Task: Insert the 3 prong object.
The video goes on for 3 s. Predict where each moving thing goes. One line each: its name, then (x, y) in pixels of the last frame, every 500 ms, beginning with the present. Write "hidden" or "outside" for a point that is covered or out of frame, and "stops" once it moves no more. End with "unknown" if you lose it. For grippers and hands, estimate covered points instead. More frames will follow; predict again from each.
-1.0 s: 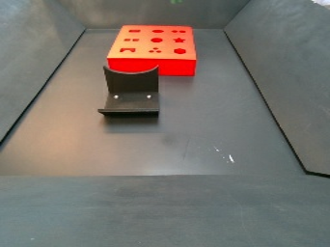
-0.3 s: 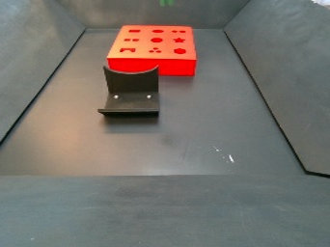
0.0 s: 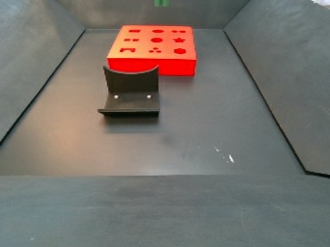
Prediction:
green three-prong peg: (161, 3) (150, 11) (148, 17) (152, 21) (154, 24) (154, 24) (158, 23)

